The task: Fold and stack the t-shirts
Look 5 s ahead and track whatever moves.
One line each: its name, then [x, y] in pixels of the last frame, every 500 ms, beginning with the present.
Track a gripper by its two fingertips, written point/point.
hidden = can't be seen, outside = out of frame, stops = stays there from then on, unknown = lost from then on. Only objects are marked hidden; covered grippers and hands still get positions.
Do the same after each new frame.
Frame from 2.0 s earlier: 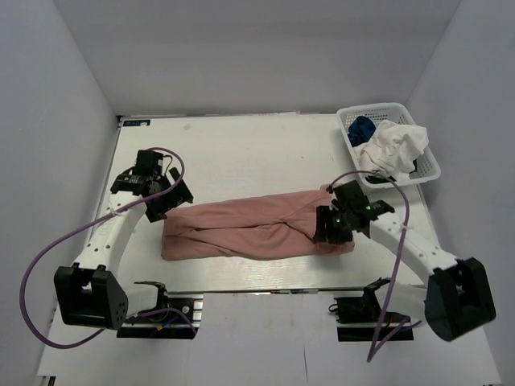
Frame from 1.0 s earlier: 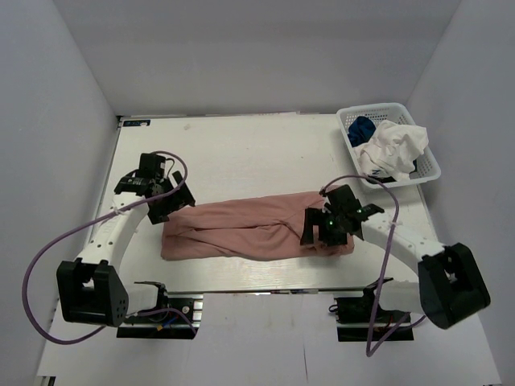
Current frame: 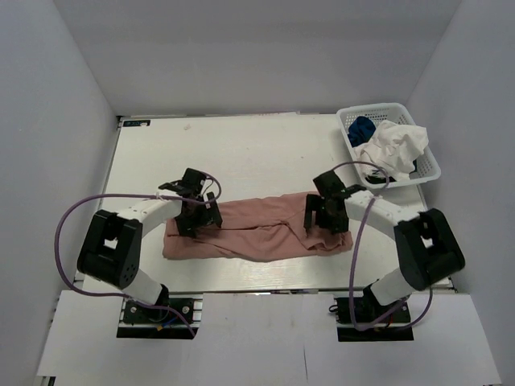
dusty pink t-shirt: [257, 228] [259, 217] [259, 213] [260, 214] [259, 206] [256, 187] [257, 182] stops
robot's left gripper: [197, 237]/[220, 228] [245, 253]/[270, 246] [271, 261]/[298, 260] [221, 243]/[249, 237] [199, 244]/[226, 233] [203, 240]/[229, 230] [211, 250]/[236, 241] [233, 256]/[250, 252] [241, 252]/[248, 251] [247, 257]/[247, 257] [250, 244]/[250, 244]
robot's right gripper: [308, 228]/[332, 231] [274, 160]/[294, 161] [255, 147]/[272, 147] [262, 133]/[283, 132] [253, 208]/[275, 204] [247, 170]/[269, 170] [256, 167]/[279, 166] [283, 237]/[305, 238] [280, 241]/[299, 243] [287, 247]/[287, 247] [286, 236]/[286, 236]

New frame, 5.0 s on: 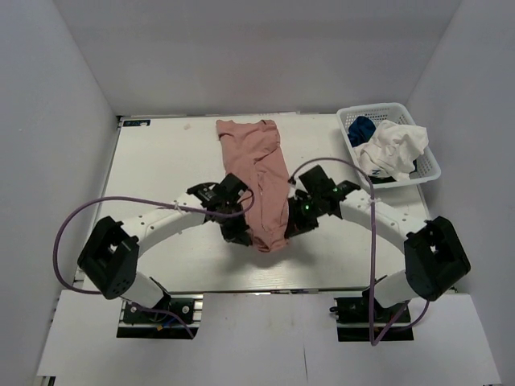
dusty pink t-shirt: [257, 182] [256, 168] [256, 164] [256, 164] [256, 164] [256, 164] [256, 164] [262, 178] [272, 205] [272, 213] [271, 210]
robot's left gripper: [250, 244]/[250, 244] [242, 193]/[242, 193] [238, 173]/[238, 173] [232, 171]/[246, 163] [215, 167]/[237, 155] [218, 208]/[241, 199] [230, 208]/[241, 203] [242, 215]/[242, 215] [239, 237]/[239, 237] [249, 205]/[249, 205] [252, 182]/[252, 182]
robot's right gripper: [286, 236]/[286, 236] [278, 185]/[278, 185] [273, 160]/[273, 160] [270, 153]/[279, 155] [272, 154]/[292, 157] [281, 195]/[301, 198] [280, 197]/[290, 199] [286, 207]/[286, 207] [302, 224]/[302, 224] [302, 214]/[302, 214] [301, 199]/[301, 199]

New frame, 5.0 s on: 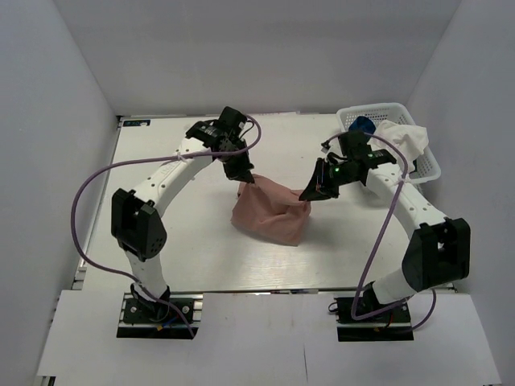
dusty pink t-shirt: [271, 210] [271, 206] [272, 205] [272, 206] [272, 207] [271, 203] [270, 204] [268, 205] [269, 205] [260, 199] [251, 192]
robot's left gripper: [252, 180]/[252, 180] [255, 173]/[255, 173] [241, 157]/[263, 147] [265, 172]/[286, 163] [259, 183]/[279, 173] [247, 162]/[268, 151] [256, 206]/[275, 195] [246, 220]/[265, 208] [231, 185]/[255, 175] [232, 207]/[250, 203] [224, 187]/[226, 186]
robot's right gripper: [300, 199]/[300, 199] [302, 192]/[302, 192] [299, 155]/[316, 165] [280, 174]/[294, 185] [288, 183]/[299, 194] [293, 152]/[309, 158] [278, 196]/[293, 203] [279, 204]/[292, 212] [285, 184]/[301, 187] [298, 186]/[316, 188] [304, 190]/[325, 192]

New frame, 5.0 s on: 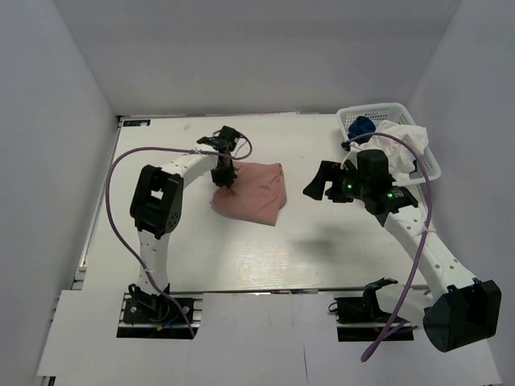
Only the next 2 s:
dusty pink t-shirt: [250, 192] [180, 160] [150, 149] stops
robot's left gripper: [224, 186]/[226, 186] [155, 159]/[157, 159] [125, 148]/[131, 148] [117, 130]/[141, 127] [188, 162]/[212, 157]
robot's right gripper: [304, 190]/[325, 192] [304, 178]/[326, 180] [302, 170]/[323, 173] [299, 169]/[320, 172] [306, 189]/[327, 191]

